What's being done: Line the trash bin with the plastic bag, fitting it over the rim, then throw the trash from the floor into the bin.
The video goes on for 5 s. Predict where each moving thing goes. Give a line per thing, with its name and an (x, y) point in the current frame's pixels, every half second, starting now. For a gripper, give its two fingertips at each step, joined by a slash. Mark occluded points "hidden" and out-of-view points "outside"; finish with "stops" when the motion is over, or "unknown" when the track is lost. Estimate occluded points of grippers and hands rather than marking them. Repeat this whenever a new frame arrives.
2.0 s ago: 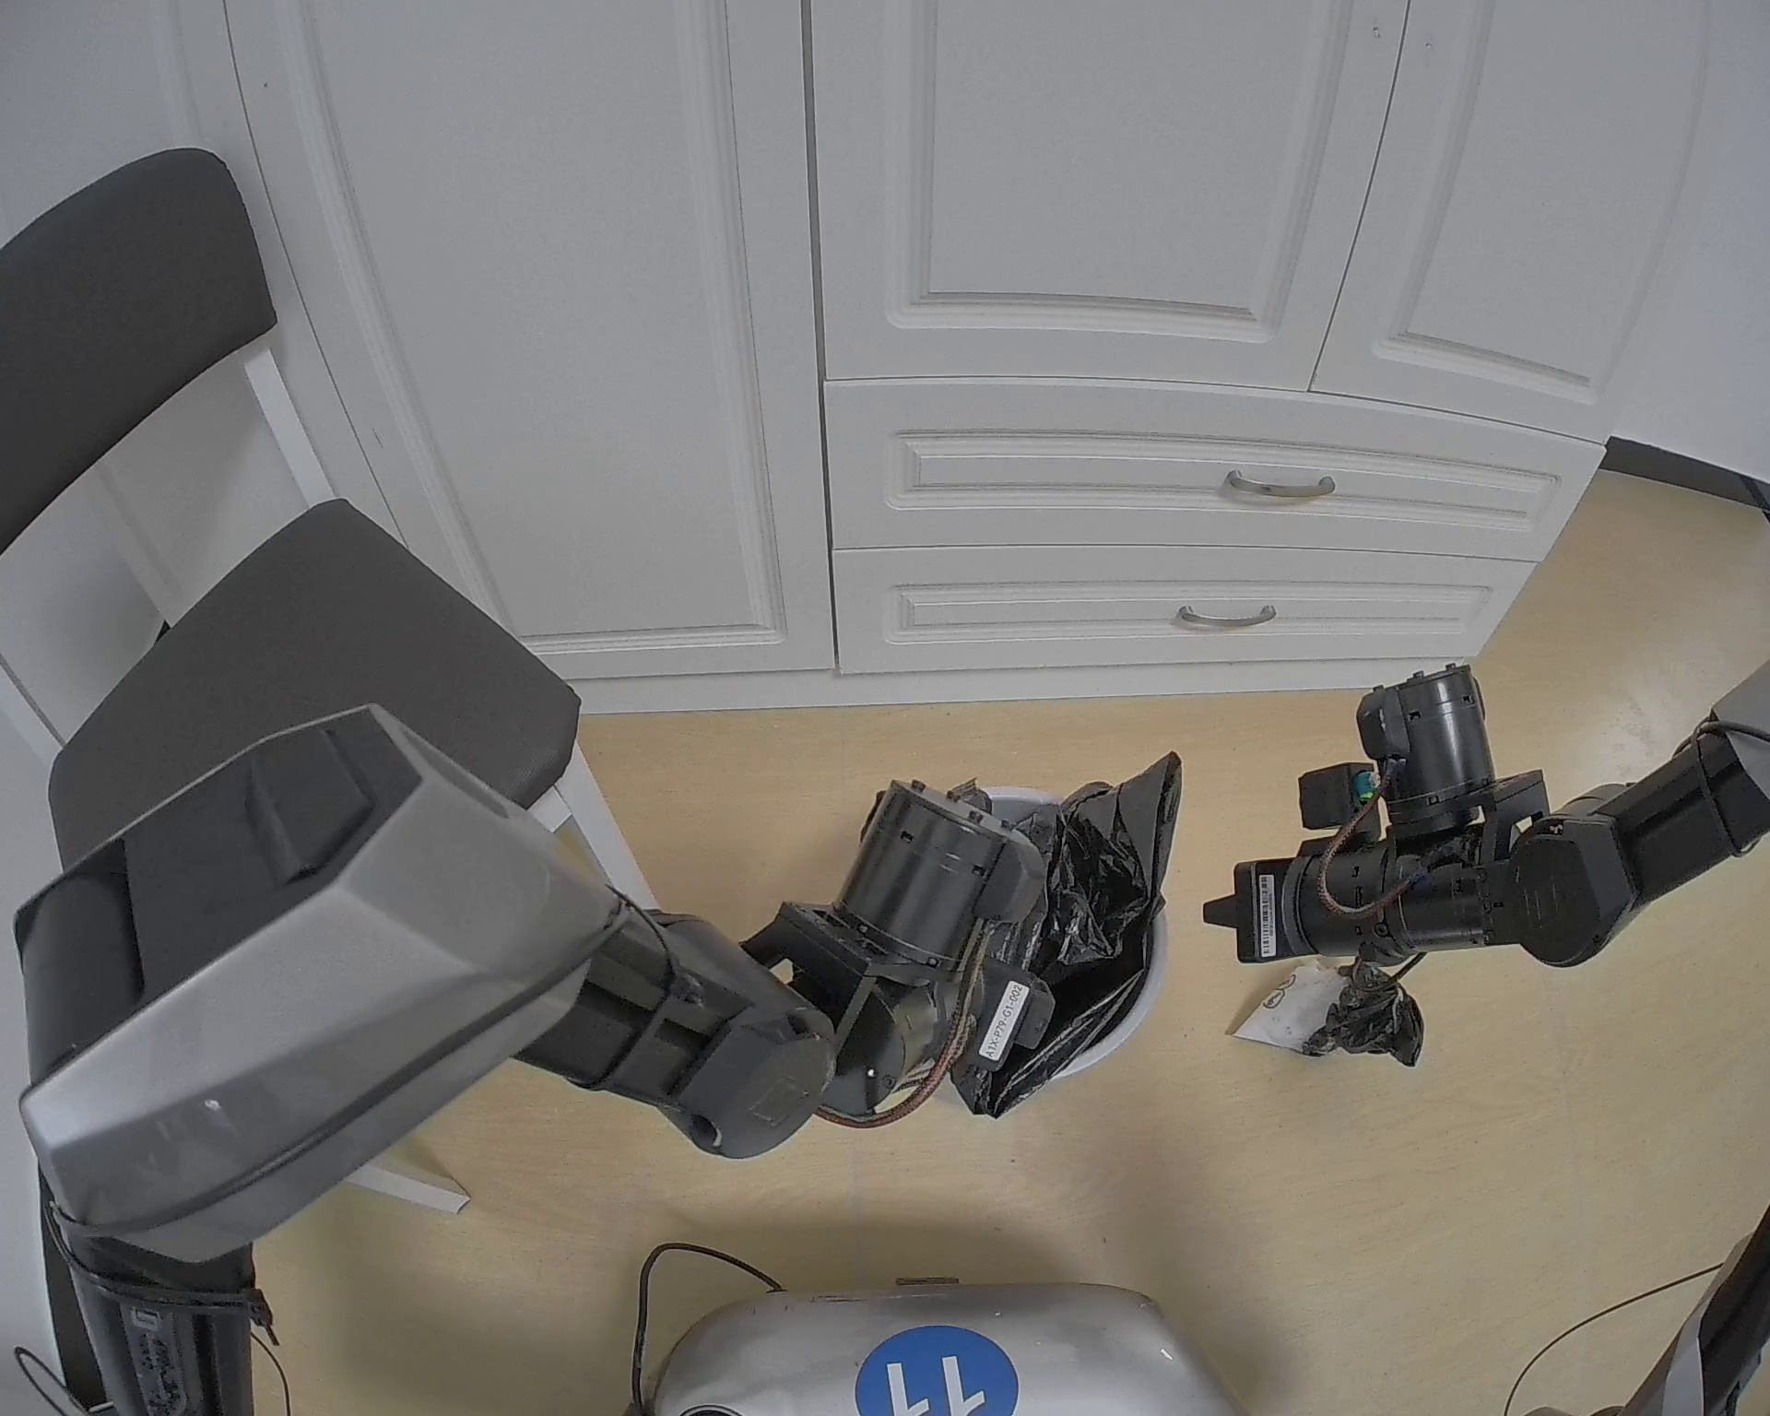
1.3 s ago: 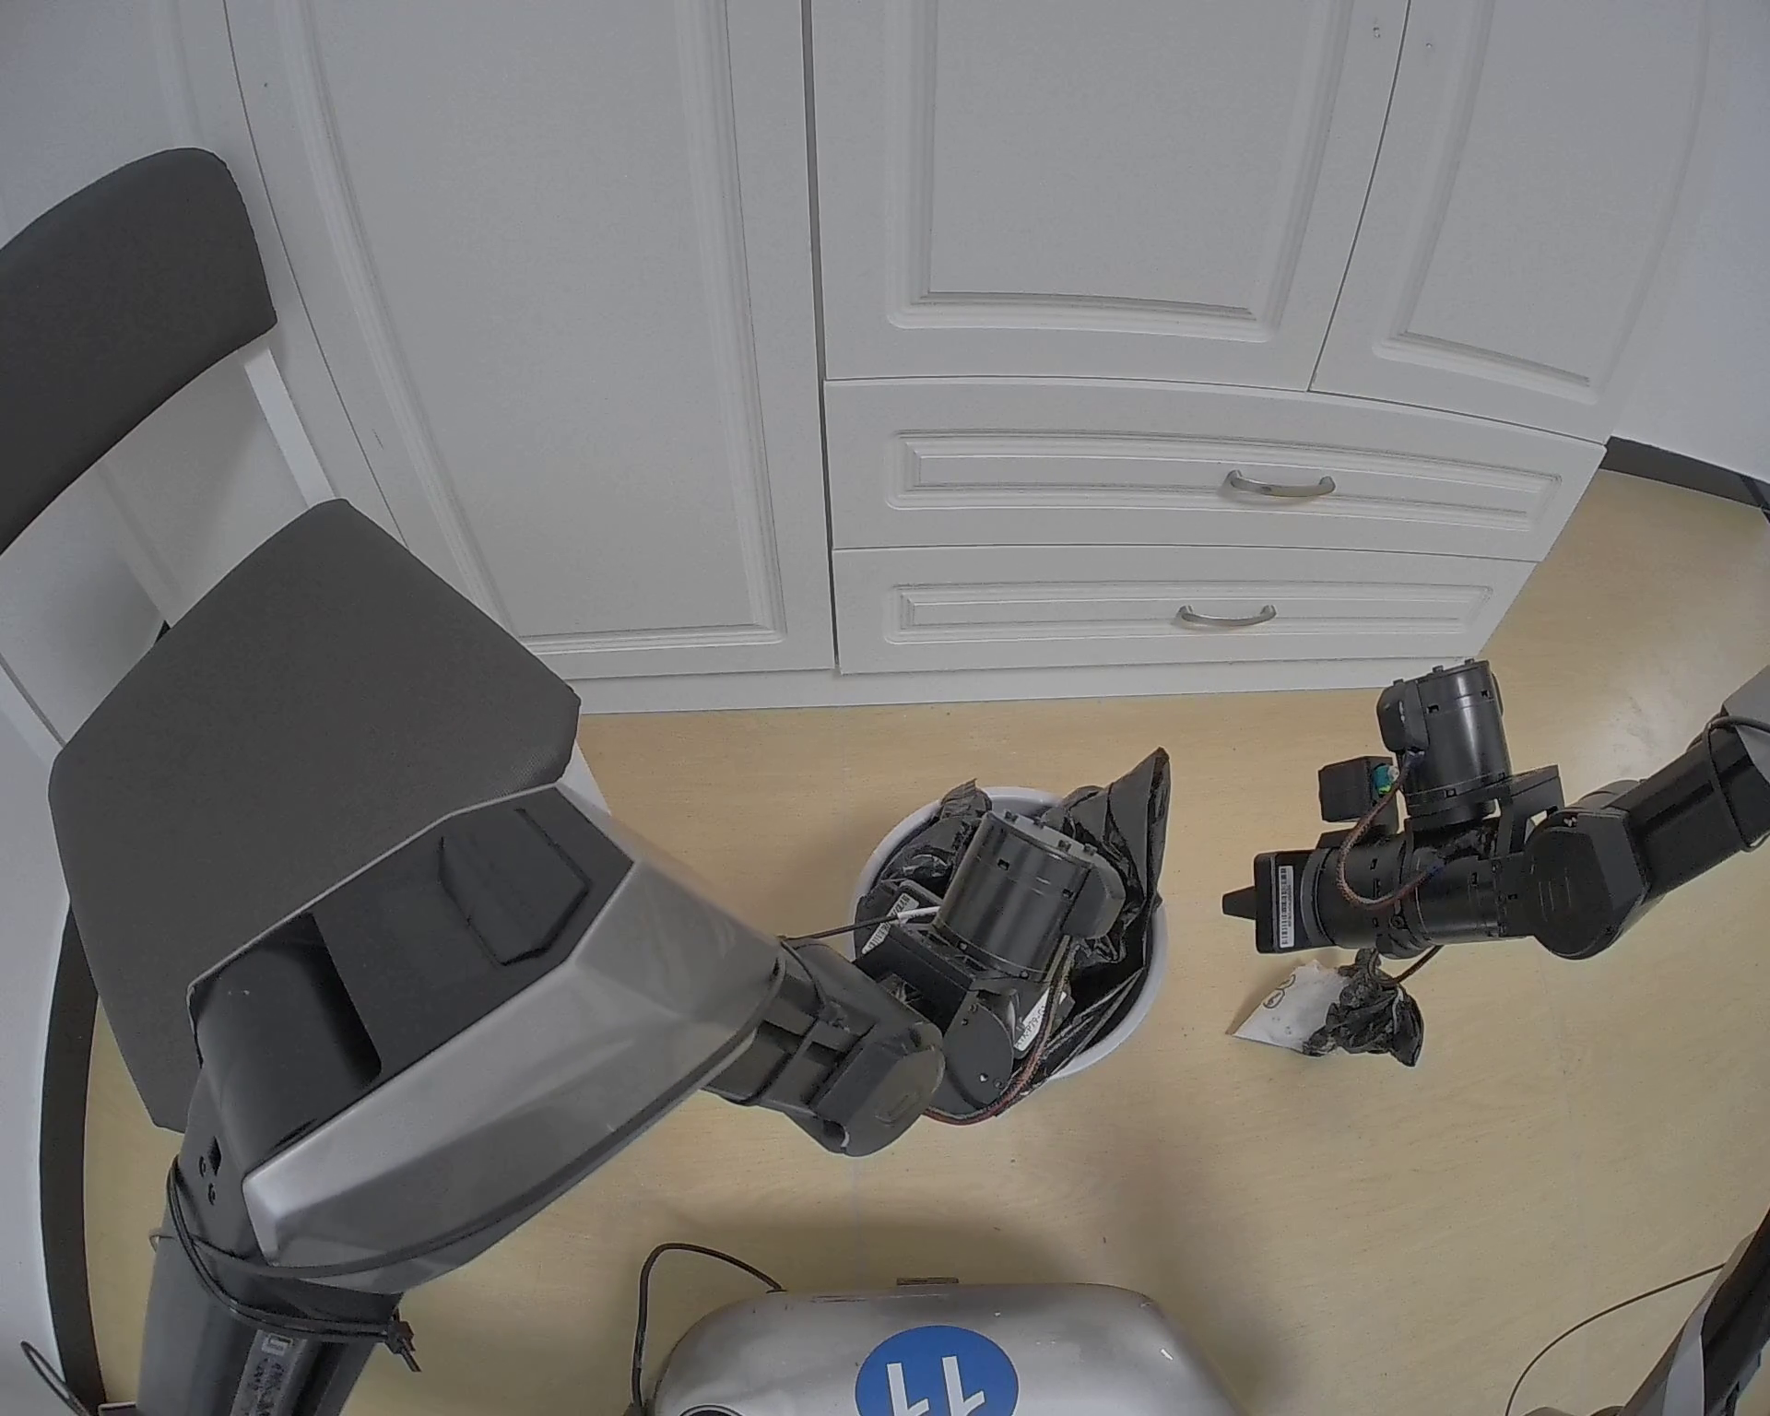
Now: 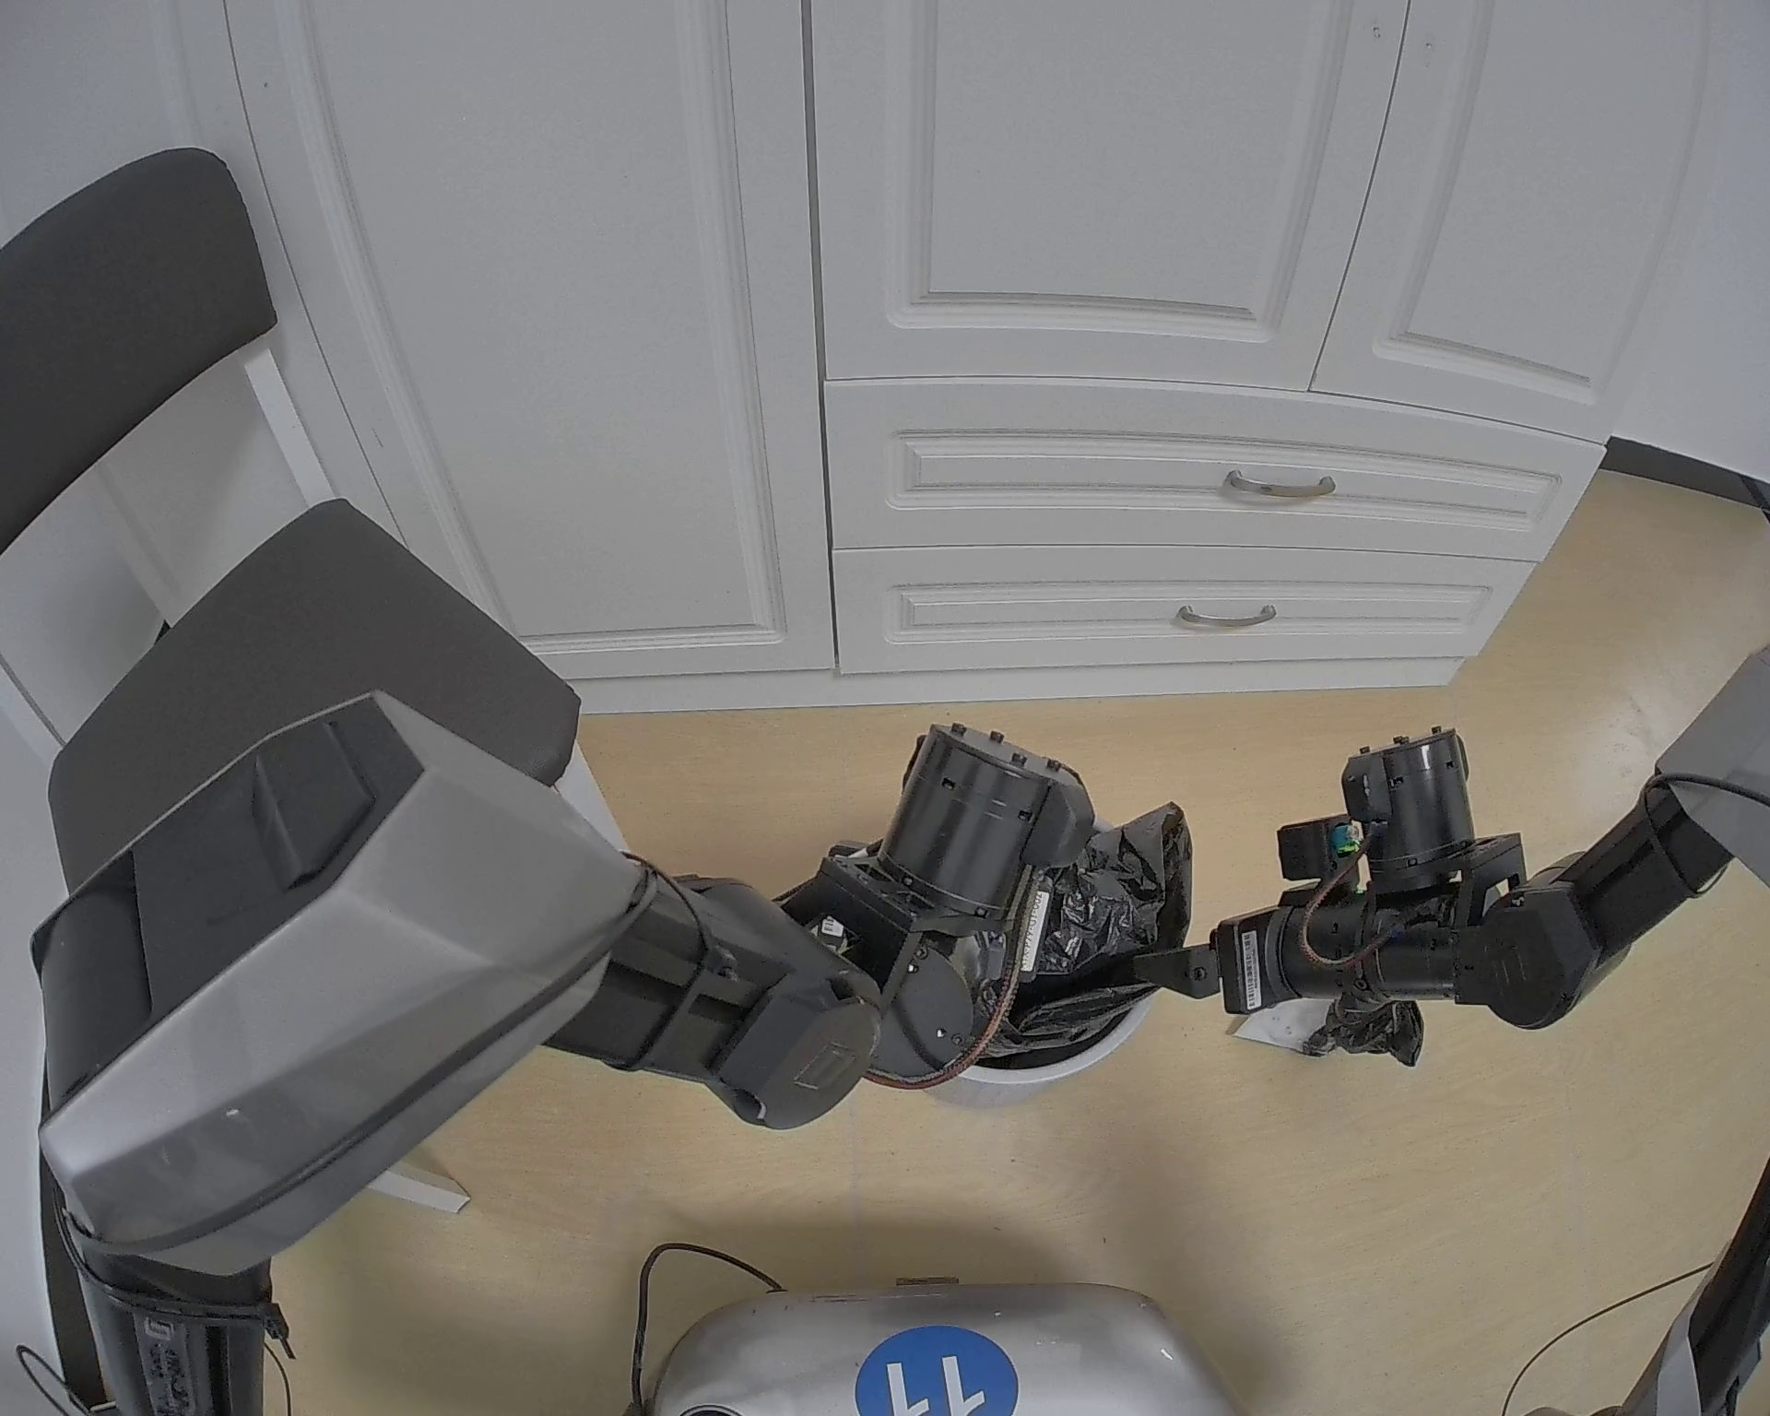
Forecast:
black plastic trash bag: (1032, 926) (1034, 926) (1031, 930) (1023, 938) (1023, 943) (1051, 896) (987, 899) (993, 930) (996, 966) (987, 990) (974, 989)
robot's left gripper: (945, 875)/(954, 877) (936, 888)/(945, 889) (918, 922)/(928, 923) (863, 964)/(873, 966) (850, 968)/(860, 970) (881, 889)/(889, 889) (786, 921)/(794, 920) (779, 962)/(787, 961) (781, 1001)/(789, 1002) (811, 1043)/(819, 1043) (781, 1048)/(789, 1049)
robot's right gripper: (1142, 966)/(1250, 933) (1123, 934)/(1231, 931) (1113, 917)/(1210, 940) (1132, 917)/(1212, 936) (1195, 894)/(1200, 896) (1223, 845)/(1228, 846) (1206, 863)/(1211, 863) (1242, 931)/(1248, 930) (1271, 961)/(1276, 959) (1231, 992)/(1237, 991) (1199, 1014)/(1204, 1013)

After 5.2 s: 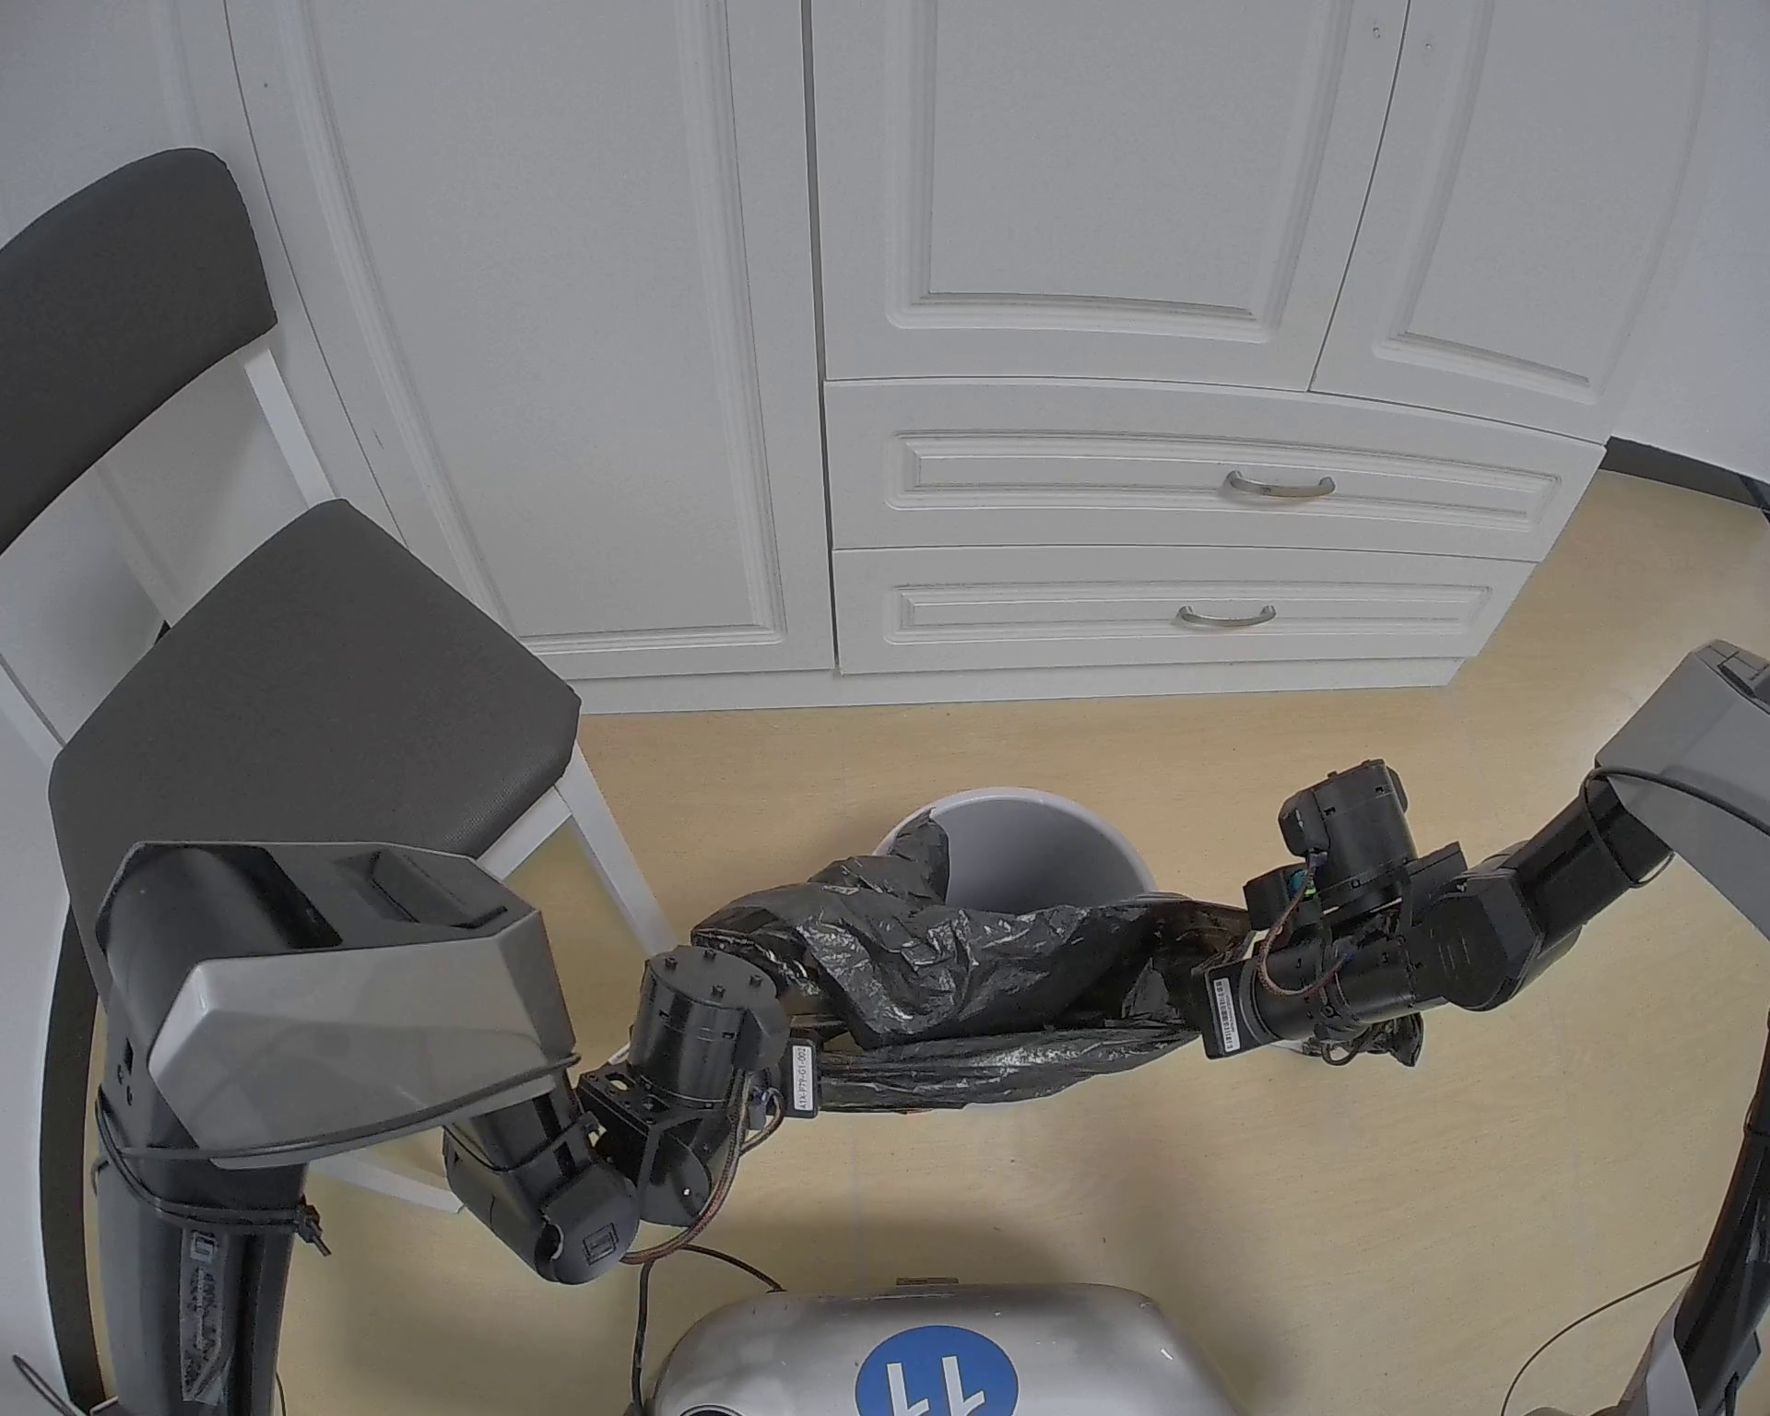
black plastic trash bag: (968, 985) (979, 987) (990, 996) (990, 1001) (987, 1003) (984, 1004) (983, 1004) (982, 1004) (990, 996) (1004, 938) (1004, 954)
robot's left gripper: (756, 1022)/(764, 1022) (782, 1037)/(790, 1038) (798, 1040)/(806, 1041) (795, 1045)/(822, 1051) (705, 1057)/(849, 1122) (682, 1000)/(837, 1075) (649, 942)/(815, 1024) (644, 943)/(809, 1022) (649, 948)/(812, 1027) stops
robot's right gripper: (1190, 1017)/(1196, 1016) (1188, 1048)/(1245, 1024) (1200, 1046)/(1306, 992) (1243, 997)/(1350, 934) (1208, 960)/(1318, 894) (1139, 890)/(1225, 763) (1104, 952)/(1142, 810) (1110, 993)/(1137, 878) (1116, 879)/(1118, 872) (1114, 719)/(1118, 713) (1098, 739)/(1104, 735)

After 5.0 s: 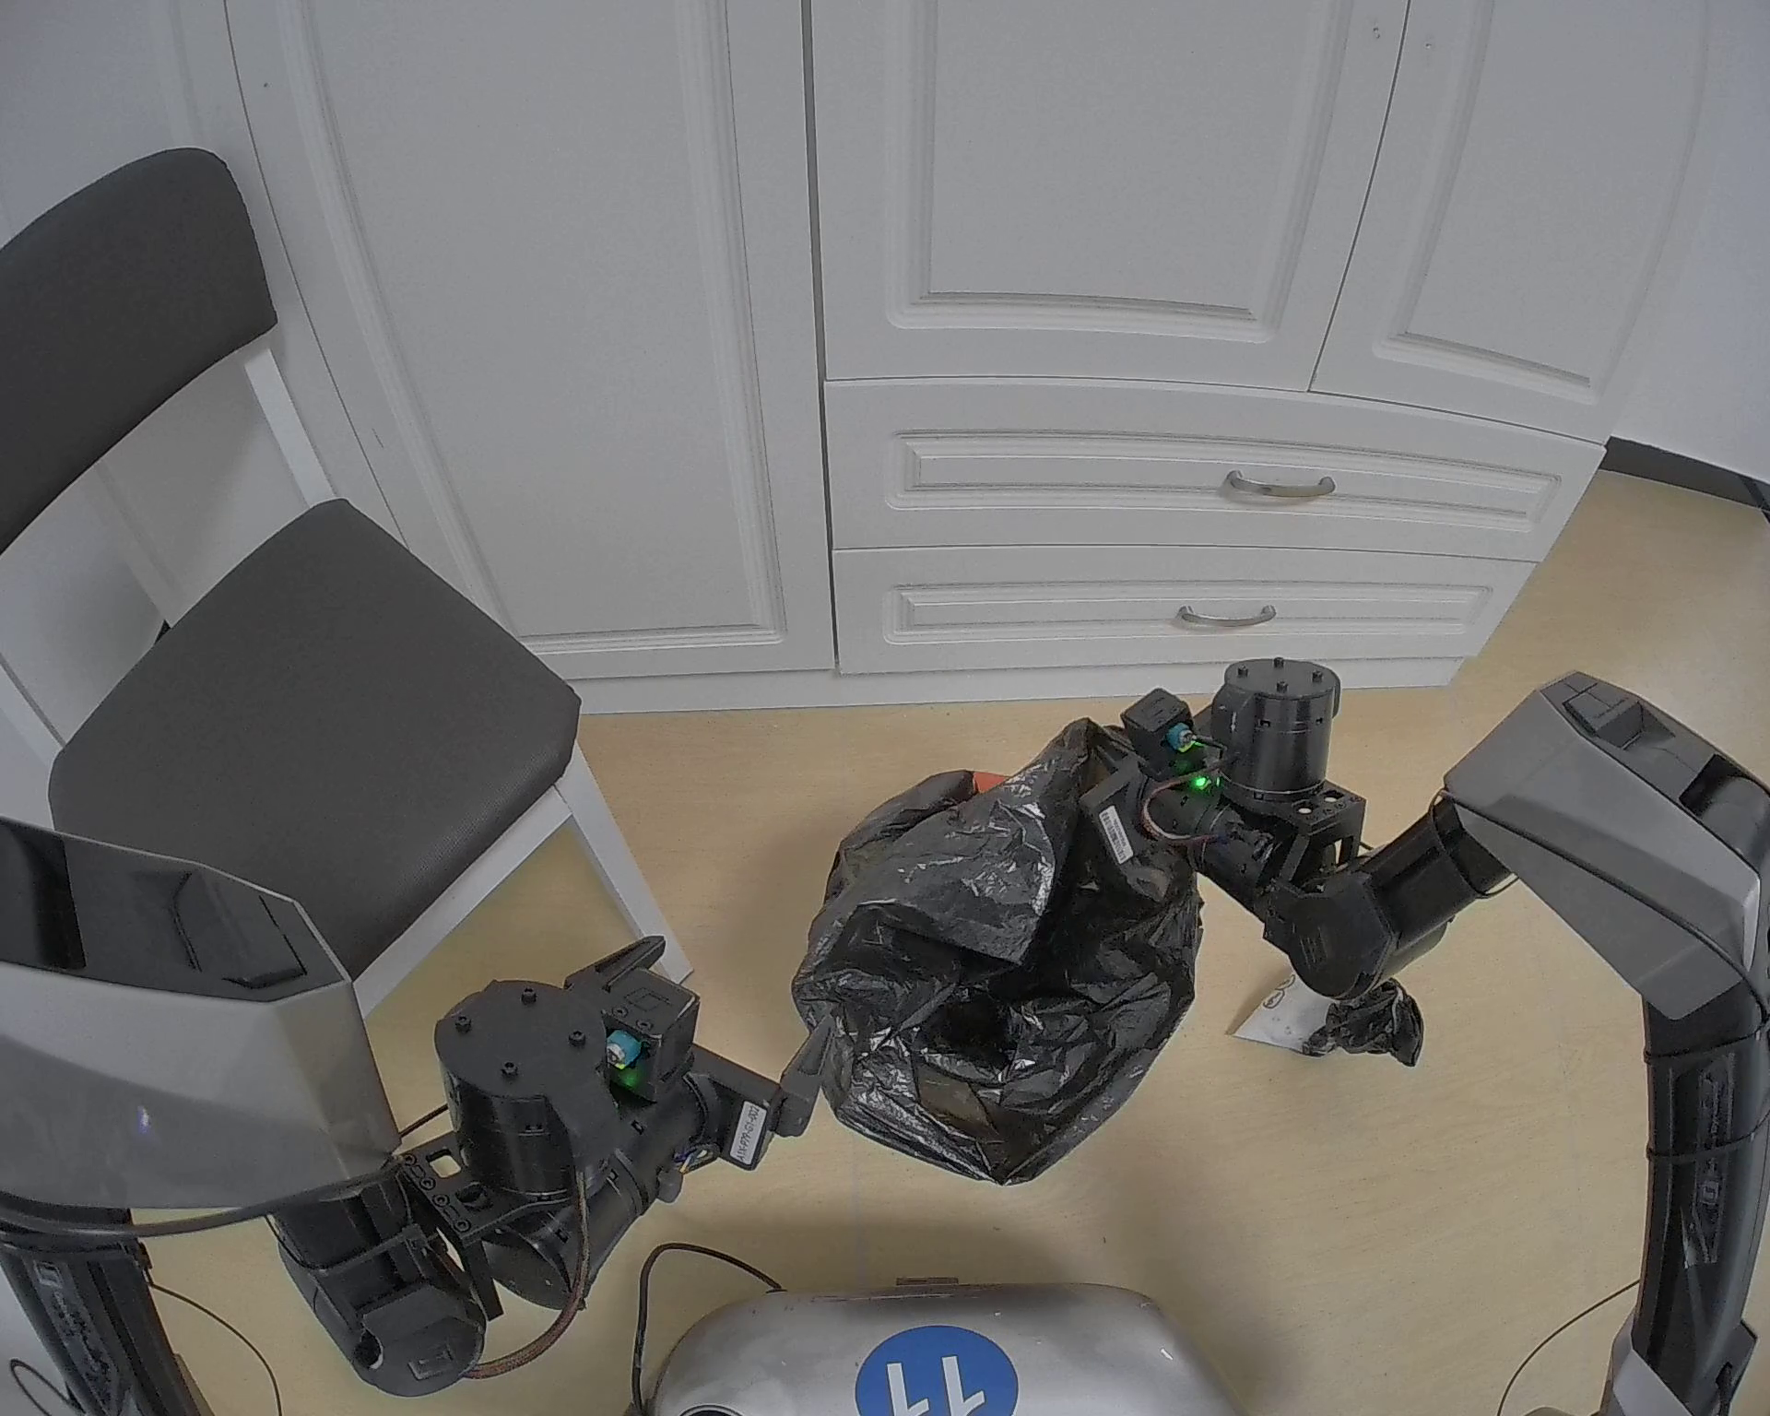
black plastic trash bag: (1004, 954) (1007, 962) (1004, 965) (982, 971) (985, 993) (981, 1005) (980, 1007) (984, 999) (983, 973) (970, 933) (975, 947)
robot's left gripper: (661, 954)/(821, 1030) (684, 945)/(844, 1008) (669, 963)/(812, 1002) (589, 948)/(724, 978) (641, 1013)/(778, 1062) (643, 1036)/(772, 1082) (639, 1034)/(772, 1084) (695, 1000)/(836, 1041) (675, 929)/(818, 948) (629, 835)/(768, 824) (638, 854)/(779, 848)
robot's right gripper: (1098, 739)/(1104, 735) (1077, 811)/(1188, 723) (1155, 973)/(1272, 910) (1181, 1004)/(1290, 946) (1199, 1072)/(1300, 1000) (1173, 1074)/(1274, 1014) (1174, 1056)/(1282, 984) (1085, 1013)/(1207, 965) (1013, 826)/(1140, 824) (987, 769)/(1110, 775) (1024, 832)/(1154, 806)

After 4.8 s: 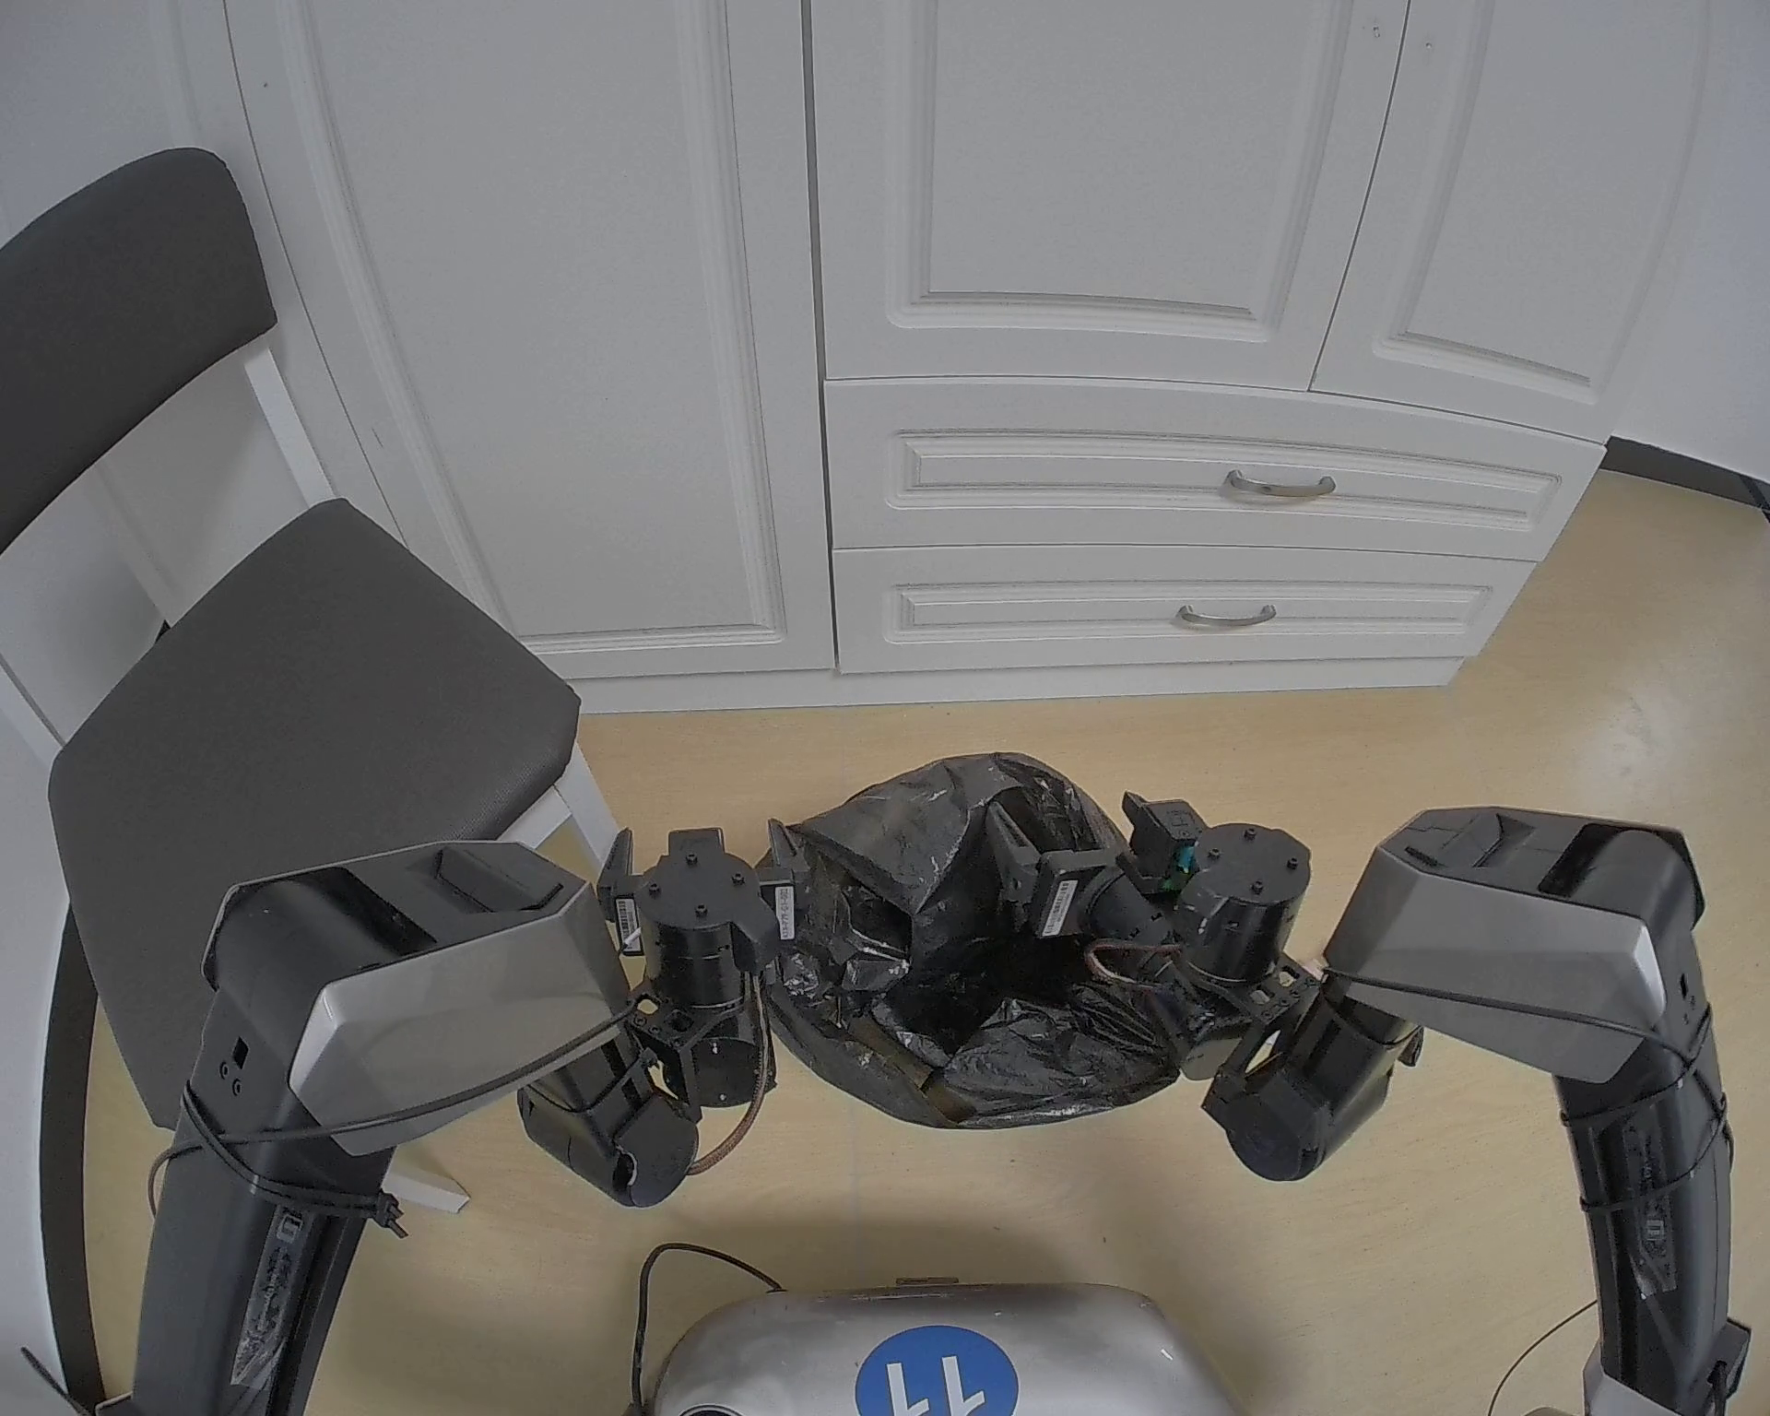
robot's left gripper: (630, 843)/(769, 834) (641, 857)/(783, 852) (638, 852)/(779, 846) (637, 849)/(777, 842) (643, 855)/(781, 848) (732, 880)/(869, 910) (760, 849)/(897, 868) (729, 805)/(857, 812) (703, 785)/(828, 780) (729, 802)/(863, 808) (773, 842)/(910, 858)
robot's right gripper: (998, 809)/(1125, 799) (1077, 928)/(1204, 883) (1147, 867)/(1262, 845) (1142, 813)/(1249, 822) (1123, 809)/(1224, 831) (1126, 779)/(1239, 796) (1119, 817)/(1239, 818) (1128, 824)/(1242, 827) (1144, 825)/(1252, 832) (1181, 815)/(1286, 824) (1170, 911)/(1276, 906)

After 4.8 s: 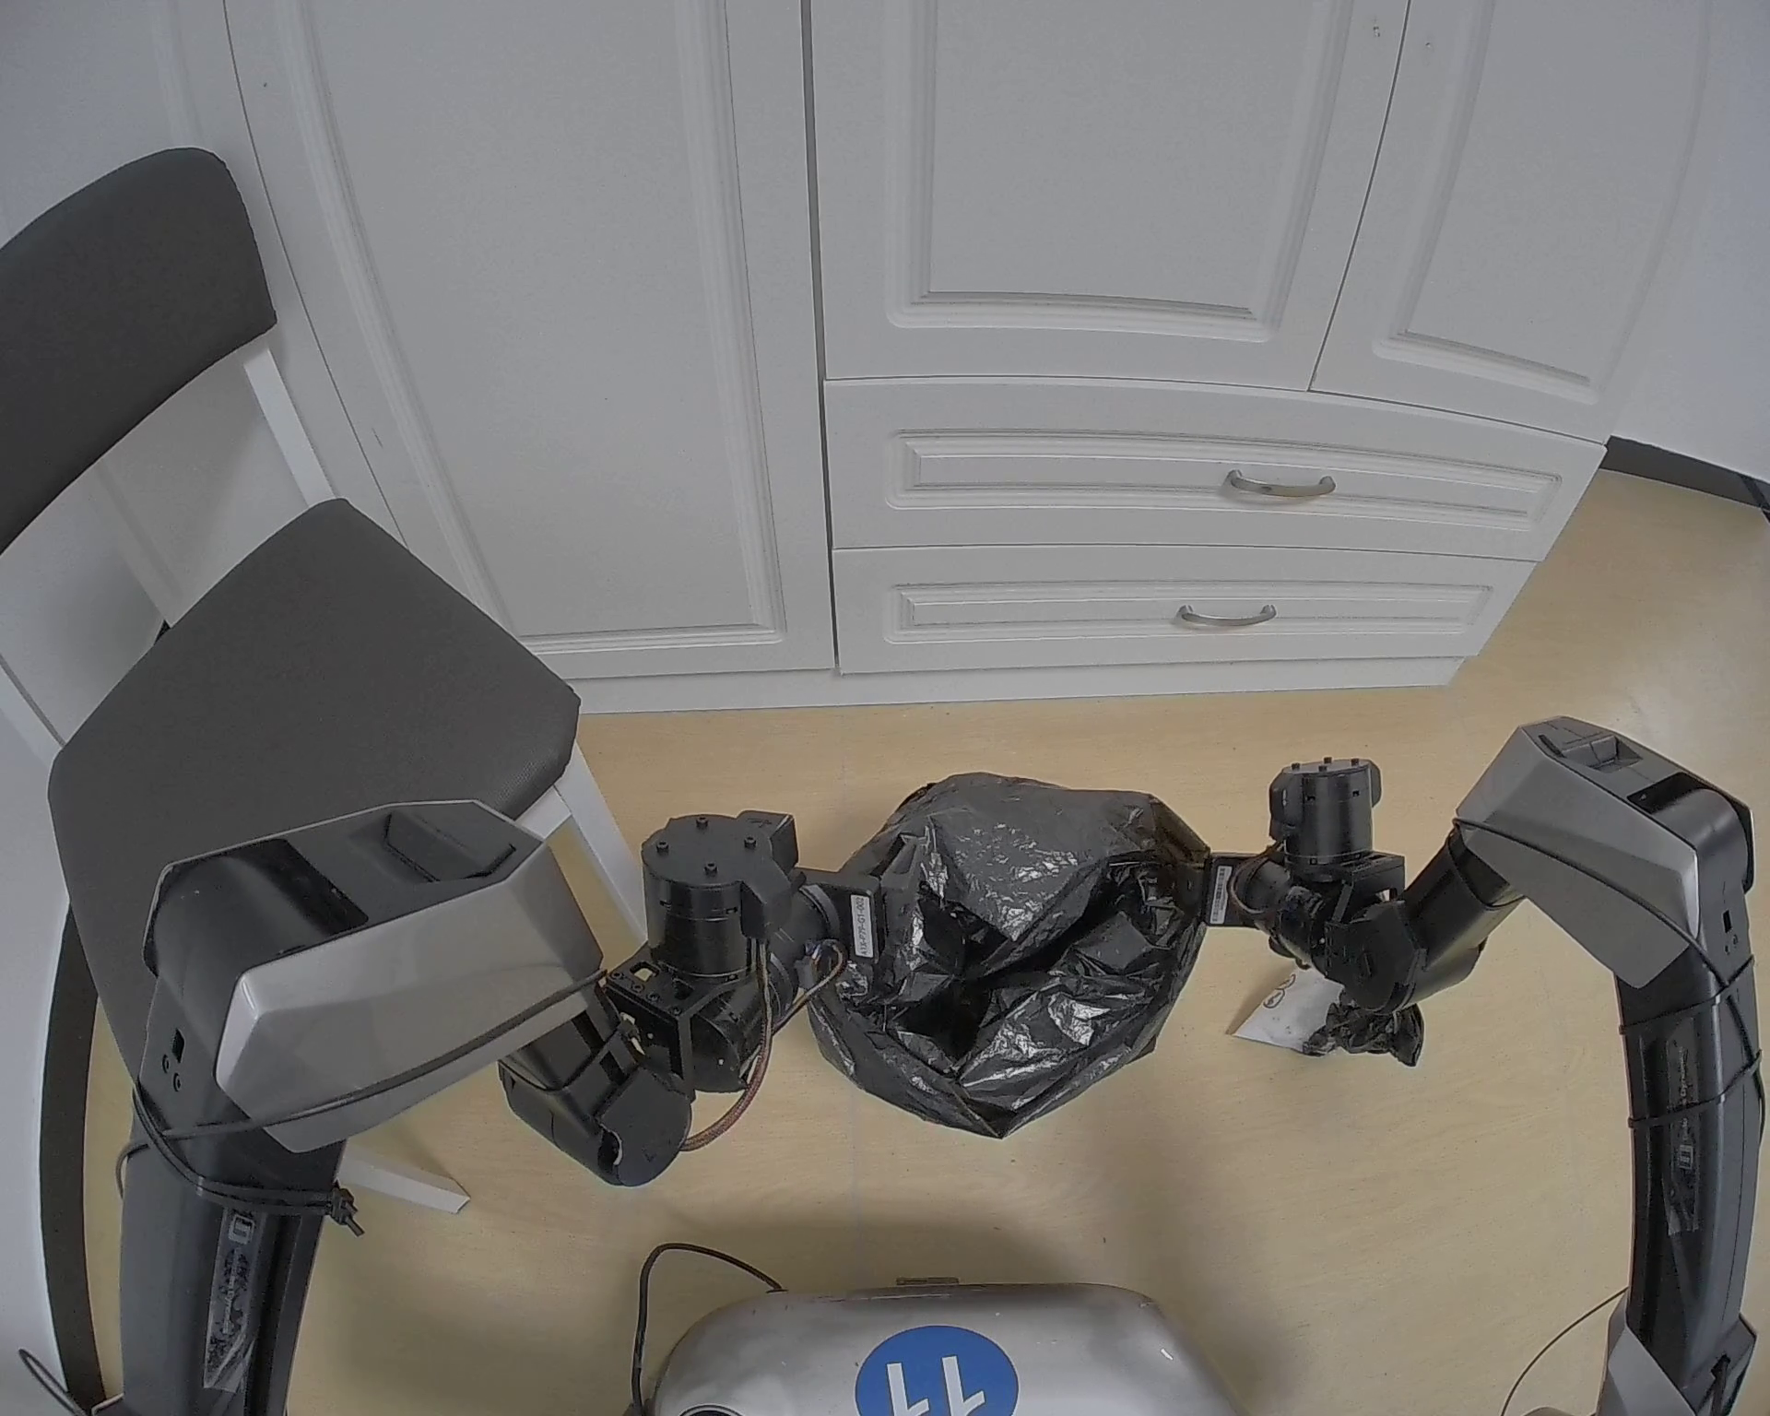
black plastic trash bag: (1001, 949) (982, 985) (965, 1007) (965, 1007) (965, 1007) (965, 1007) (965, 1007) (965, 1007) (968, 998) stops
robot's right gripper: (1183, 868)/(1288, 870) (1150, 1010)/(1259, 976) (1156, 1030)/(1272, 965) (1091, 948)/(1220, 914) (1040, 936)/(1163, 922) (1104, 857)/(1215, 874) (1081, 850)/(1195, 871) (1035, 1005)/(1158, 963) (1052, 932)/(1175, 906) (1076, 833)/(1195, 834) (1094, 865)/(1212, 862)

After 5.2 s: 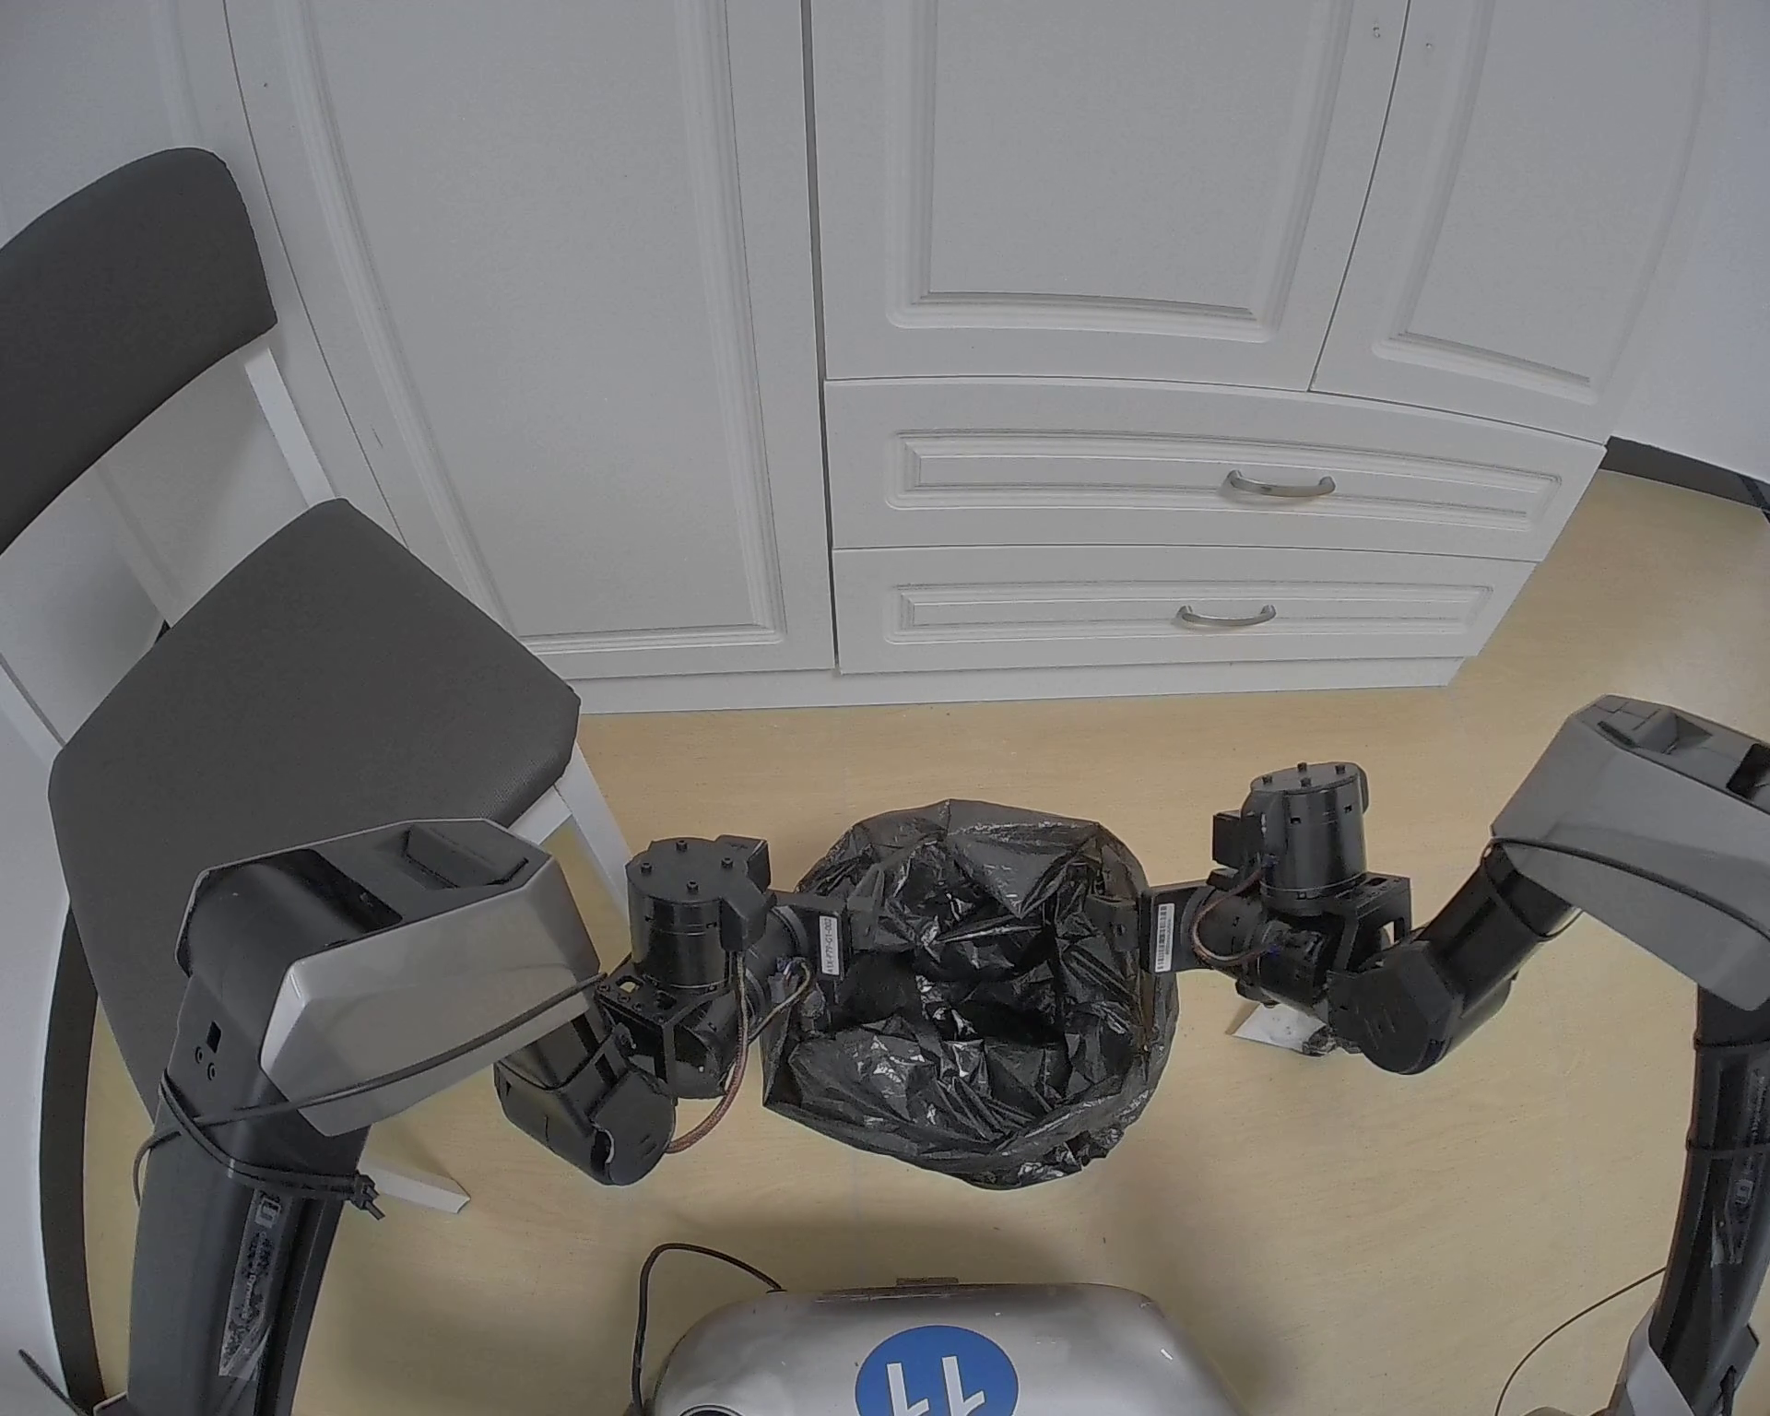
robot's left gripper: (741, 861)/(872, 879) (713, 874)/(836, 887) (697, 863)/(817, 868) (704, 850)/(823, 848) (693, 883)/(810, 881) (677, 878)/(800, 882) (688, 874)/(817, 885) (696, 879)/(827, 895) (695, 876)/(826, 891) stops
robot's right gripper: (1094, 900)/(1212, 882) (1089, 883)/(1205, 875) (1120, 873)/(1229, 873) (1132, 877)/(1237, 884) (1122, 916)/(1224, 921) (1140, 894)/(1246, 898) (1127, 951)/(1244, 913) (1152, 1020)/(1259, 973) (1105, 974)/(1210, 964) (1128, 840)/(1222, 882) (1019, 964)/(1141, 970)

